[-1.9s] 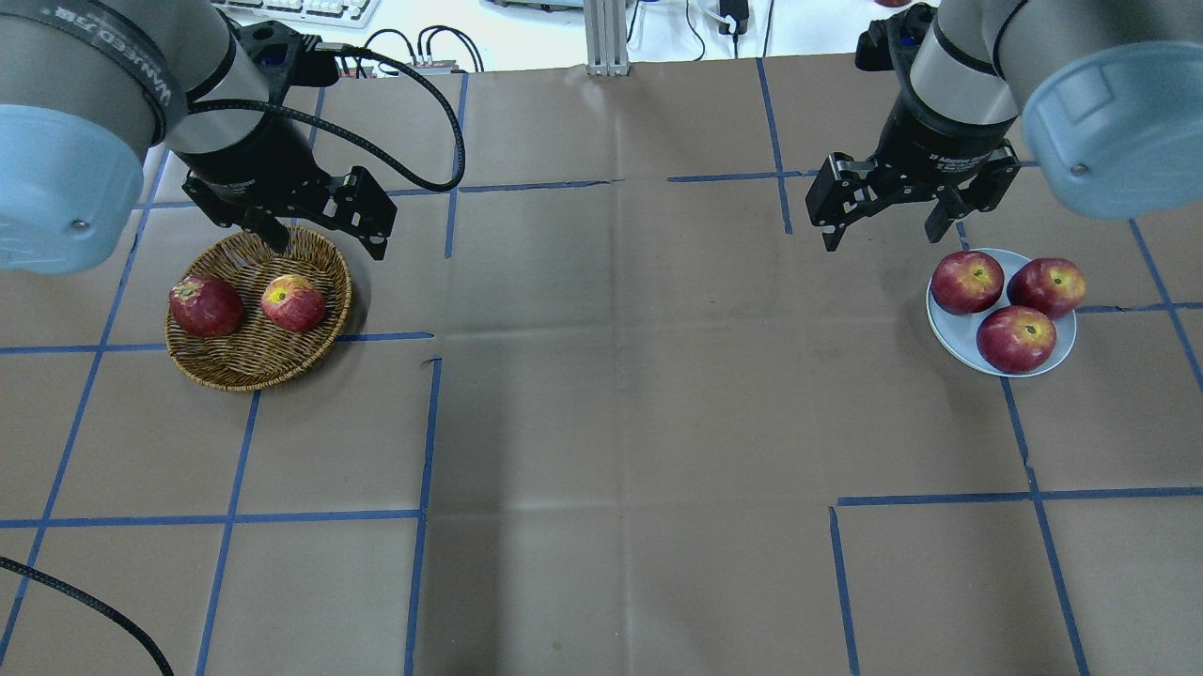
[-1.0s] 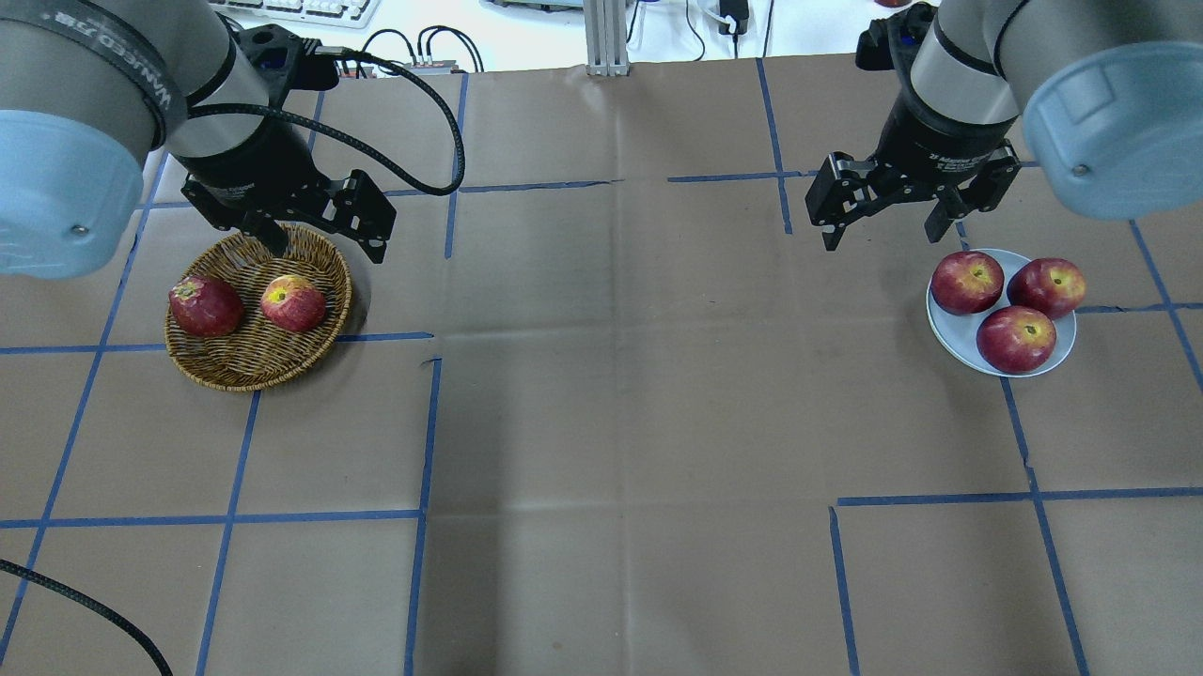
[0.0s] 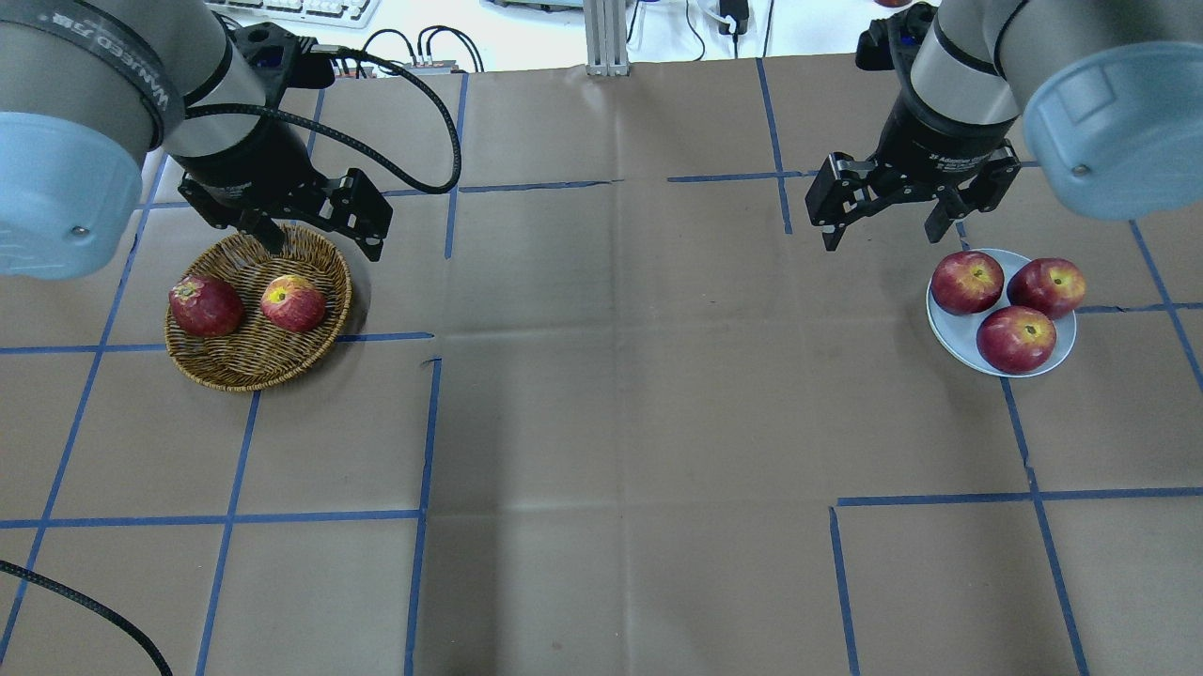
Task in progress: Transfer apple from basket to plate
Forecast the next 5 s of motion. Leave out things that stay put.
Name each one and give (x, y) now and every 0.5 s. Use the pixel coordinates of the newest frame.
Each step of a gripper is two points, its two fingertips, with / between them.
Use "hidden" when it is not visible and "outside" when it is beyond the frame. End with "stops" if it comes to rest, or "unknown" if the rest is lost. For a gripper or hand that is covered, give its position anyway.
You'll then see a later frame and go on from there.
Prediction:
red-yellow apple: (293, 302) (293, 302) (293, 302) (293, 302) (293, 302) (293, 302) (291, 299) (304, 288) (440, 281) (567, 283) (615, 301)
robot's left gripper: (285, 247)/(374, 253) (257, 257)/(332, 268) (244, 274)/(308, 285) (259, 274)/(319, 284) (270, 287)/(328, 296) (278, 298)/(334, 307) (288, 304)/(326, 310) (290, 289)/(323, 293) (405, 274)/(443, 274) (562, 281)/(600, 279) (602, 302)/(638, 301)

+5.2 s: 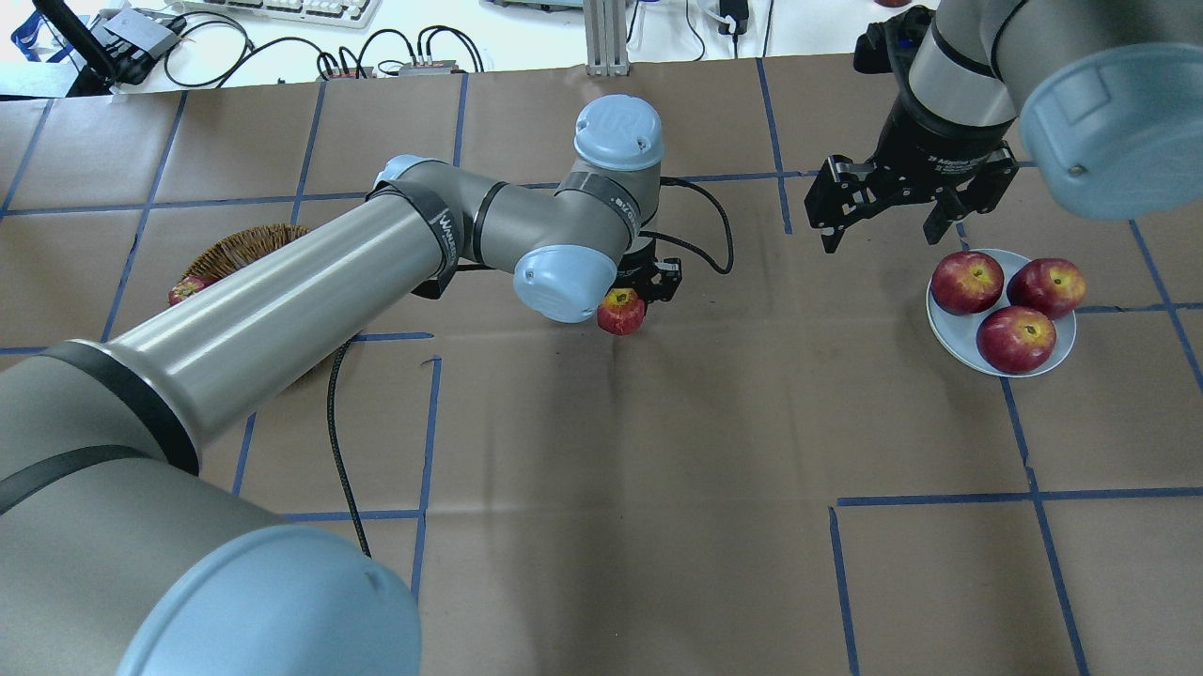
robot's left gripper: (604, 309)/(640, 308) (603, 316)/(640, 315) (602, 318)/(642, 317) (590, 313)/(653, 312) (533, 259)/(608, 256) (352, 225)/(443, 221) (277, 198)/(373, 202) stops
robot's right gripper: (831, 244)/(924, 237) (831, 244)/(925, 237) (831, 243)/(925, 236) (831, 243)/(925, 236) (831, 244)/(925, 237) (829, 243)/(923, 237) (743, 232)/(831, 227) (631, 255)/(708, 252) (599, 283)/(668, 279) (598, 308)/(662, 303) (588, 331)/(650, 323)

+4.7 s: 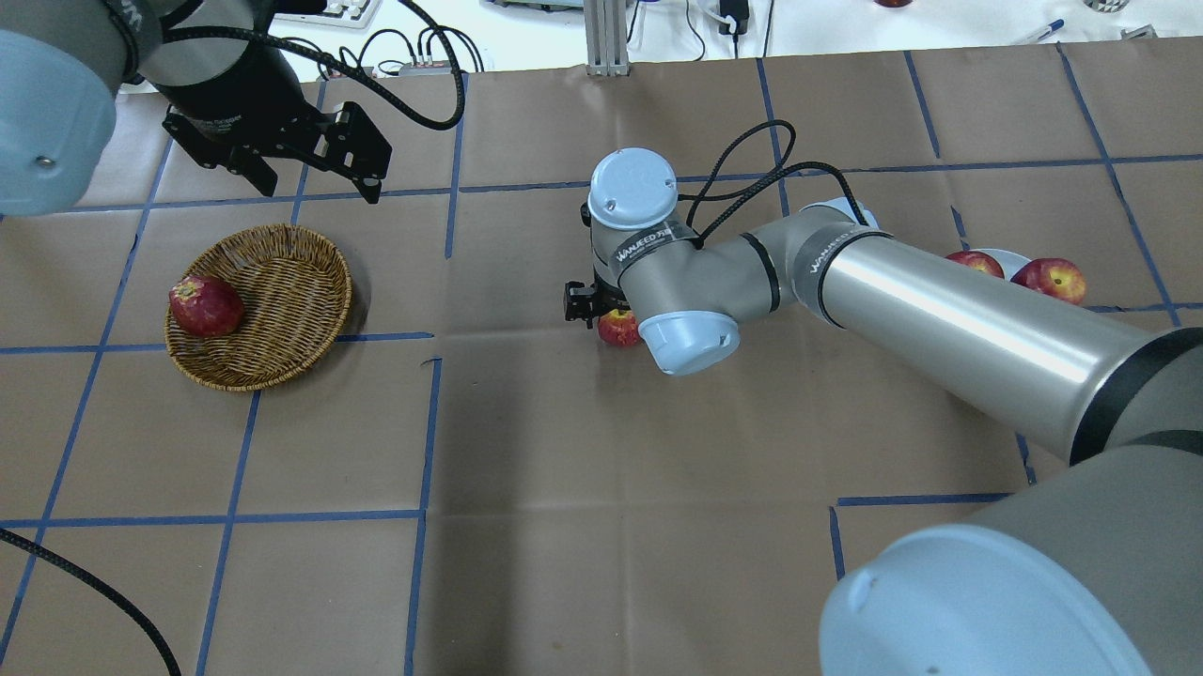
red-yellow apple: (622, 317) (615, 319) (622, 301) (676, 267) (788, 244) (926, 253) (1034, 262) (1037, 273) stops
robot's right gripper: (594, 319)/(657, 313) (590, 331)/(649, 323) (605, 313)/(643, 307) (635, 273)/(672, 267) (774, 244)/(812, 235) (940, 253)/(979, 238) (1015, 279)/(1052, 266) (1013, 286)/(1049, 274) (1015, 290)/(1051, 278) (1010, 291)/(1063, 273) (1017, 264)/(1085, 241)

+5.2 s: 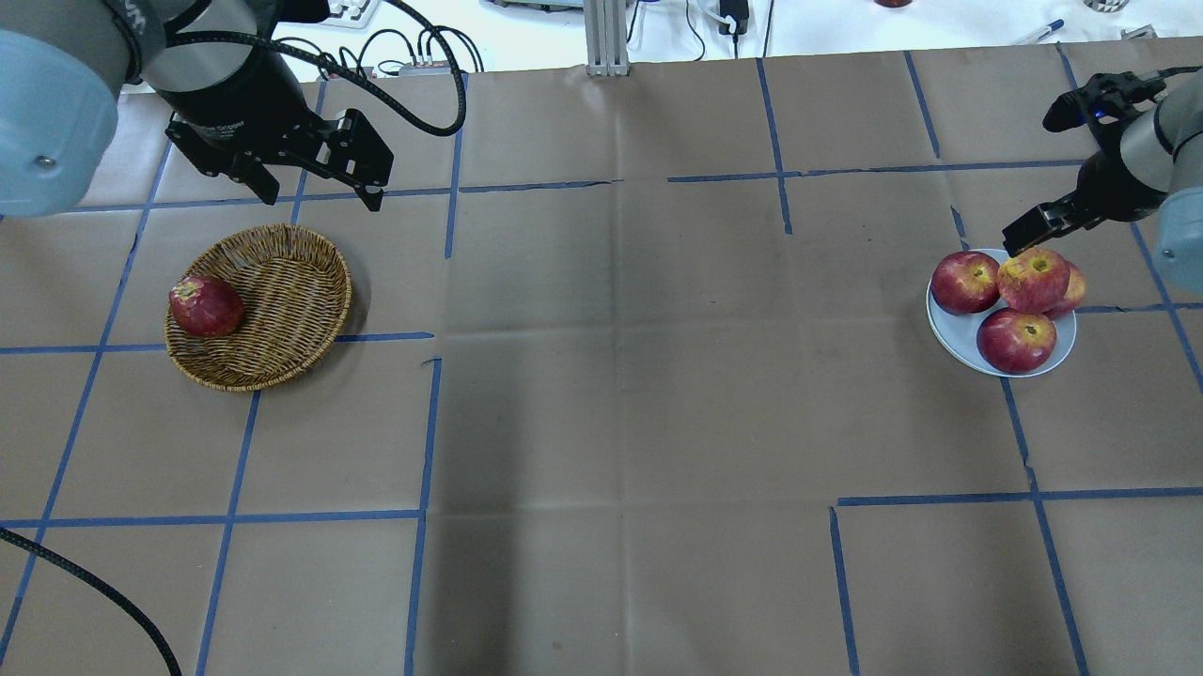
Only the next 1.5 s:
robot's right gripper: (1011, 246)/(1082, 221) (965, 198)/(1046, 184) (866, 204)/(962, 198) (847, 215)/(946, 212)

